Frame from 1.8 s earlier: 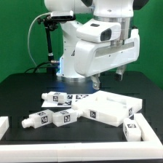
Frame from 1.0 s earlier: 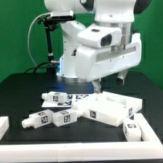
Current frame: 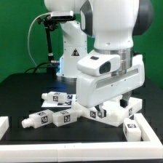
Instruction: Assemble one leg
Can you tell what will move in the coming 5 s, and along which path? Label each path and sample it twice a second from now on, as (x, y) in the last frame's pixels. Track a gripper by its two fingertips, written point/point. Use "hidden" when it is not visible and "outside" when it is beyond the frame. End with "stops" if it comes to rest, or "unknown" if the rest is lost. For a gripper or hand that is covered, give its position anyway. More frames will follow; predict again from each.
white table leg with tags: (131, 129) (131, 129) (132, 130) (131, 130) (123, 122) (115, 114) (108, 107) (103, 105) (84, 100) (80, 100) (51, 97)
gripper: (103, 117)/(121, 108) (111, 124)/(129, 115) (112, 130)/(129, 120) (107, 133)/(125, 123) (113, 130)/(119, 126) (110, 125)/(116, 122) (94, 103)/(101, 101) (94, 104)/(101, 101) (66, 95)/(73, 93) (68, 96)/(74, 94) (41, 92)/(47, 91)

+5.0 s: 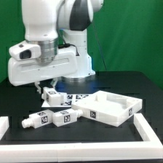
white table leg with tags: (51, 97) (47, 96) (40, 101) (36, 104) (36, 105) stops
gripper: (41, 92)/(47, 91) (38, 92)/(45, 91) (31, 94)/(37, 93) (27, 101)/(34, 99) (27, 99)/(42, 95) (44, 94)/(64, 90) (50, 94)/(69, 89) (61, 95)/(83, 92) (64, 96)/(86, 93) (64, 96)/(86, 93) (73, 95)/(94, 96)

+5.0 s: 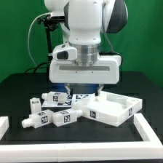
white square tabletop: (108, 107) (108, 107) (108, 107) (108, 107) (108, 107) (108, 107) (108, 108) (110, 108) (114, 102) (115, 94) (114, 98)
gripper: (73, 95)/(94, 96) (74, 96)/(96, 95) (78, 99)/(100, 96) (80, 105)/(99, 101) (80, 109)/(98, 104) (83, 118)/(101, 112) (87, 119)/(97, 115) (91, 117)/(93, 117) (90, 110)/(92, 109) (85, 97)/(86, 97) (85, 99)/(86, 99)

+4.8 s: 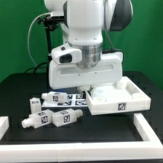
white square tabletop: (116, 96) (112, 101) (107, 107) (105, 111) (107, 115) (110, 123) (109, 126) (109, 131) (109, 133) stops
gripper: (85, 98)/(86, 98) (85, 99)/(87, 99) (77, 104)/(79, 104) (74, 108)/(76, 108) (73, 113)/(75, 113) (76, 121)/(78, 121) (76, 123)/(77, 123) (75, 132)/(77, 132) (76, 133)/(78, 133) (73, 133)/(79, 133) (60, 115)/(85, 116)

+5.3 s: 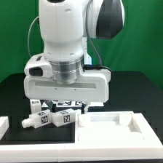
white table leg with tags: (67, 117) (67, 117) (67, 117) (67, 117) (67, 117) (67, 117) (67, 117) (67, 117) (66, 117) (76, 101) (103, 90)
gripper: (56, 112)/(81, 113) (54, 106)/(78, 109) (58, 107)/(79, 111) (58, 101)/(77, 107) (61, 101)/(78, 107) (59, 101)/(74, 109) (52, 110)/(66, 118) (53, 111)/(67, 119) (56, 113)/(63, 117) (67, 98)/(74, 100) (95, 87)/(103, 90)

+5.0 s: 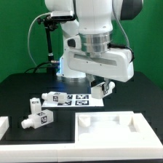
white table leg with tags: (103, 90) (105, 91) (115, 101) (115, 102) (115, 103) stops
gripper: (95, 87)/(103, 90) (101, 89)/(110, 91) (110, 98)/(119, 100) (111, 100)/(119, 102) (111, 102)/(120, 103) (105, 100)/(124, 102) (96, 94)/(118, 97) (105, 93)/(126, 96) (107, 95)/(128, 99) (103, 98)/(123, 101) (107, 104)/(127, 108)

